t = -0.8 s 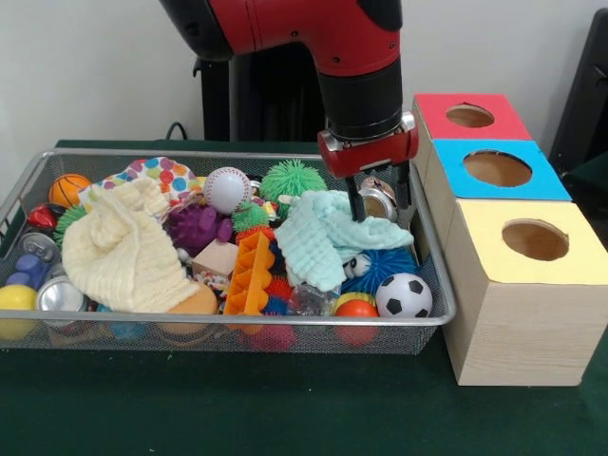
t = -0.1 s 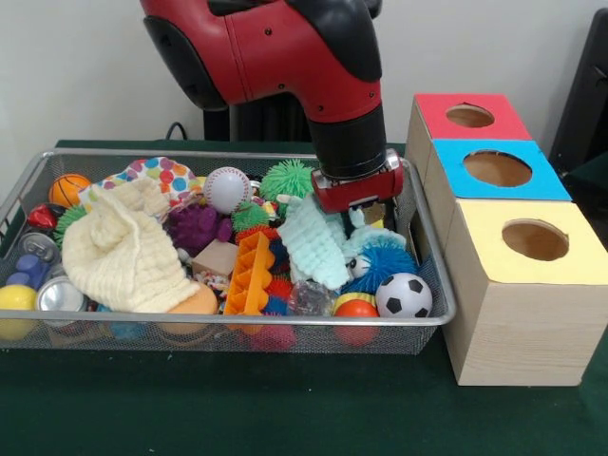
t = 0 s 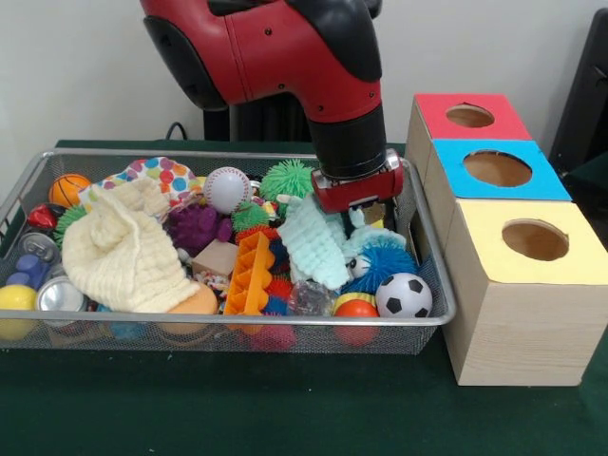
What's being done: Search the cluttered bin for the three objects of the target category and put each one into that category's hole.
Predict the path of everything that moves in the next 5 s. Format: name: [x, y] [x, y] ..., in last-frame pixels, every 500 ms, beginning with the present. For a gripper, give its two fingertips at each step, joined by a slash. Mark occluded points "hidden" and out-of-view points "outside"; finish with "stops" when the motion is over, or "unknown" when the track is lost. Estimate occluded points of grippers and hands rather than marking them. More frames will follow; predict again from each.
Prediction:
mint green cloth: [329, 239] [326, 239] [321, 238] [314, 233] [310, 228] [308, 227] [303, 223] [282, 220] [258, 221] [232, 220] [209, 218]
gripper: [387, 239]/[356, 248] [366, 251]/[366, 251] [363, 251]/[363, 251] [338, 236]/[338, 236] [313, 217]/[313, 217] [305, 218]/[305, 218] [289, 212]/[289, 212] [240, 196]/[240, 196] [184, 195]/[184, 195] [160, 212]/[160, 212] [118, 234]/[118, 234]

